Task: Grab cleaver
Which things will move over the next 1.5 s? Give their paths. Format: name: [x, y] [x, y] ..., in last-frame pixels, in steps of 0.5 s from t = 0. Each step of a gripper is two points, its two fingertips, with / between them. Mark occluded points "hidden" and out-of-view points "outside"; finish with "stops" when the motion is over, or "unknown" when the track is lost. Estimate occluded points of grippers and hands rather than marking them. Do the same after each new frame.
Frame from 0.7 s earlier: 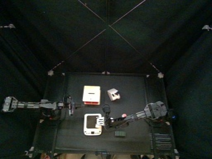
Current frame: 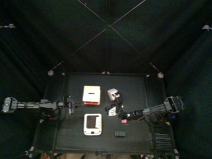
robot's right gripper: [104, 108]/[109, 106] [107, 99]/[113, 96] [108, 97]/[114, 95] [110, 97]/[116, 94]

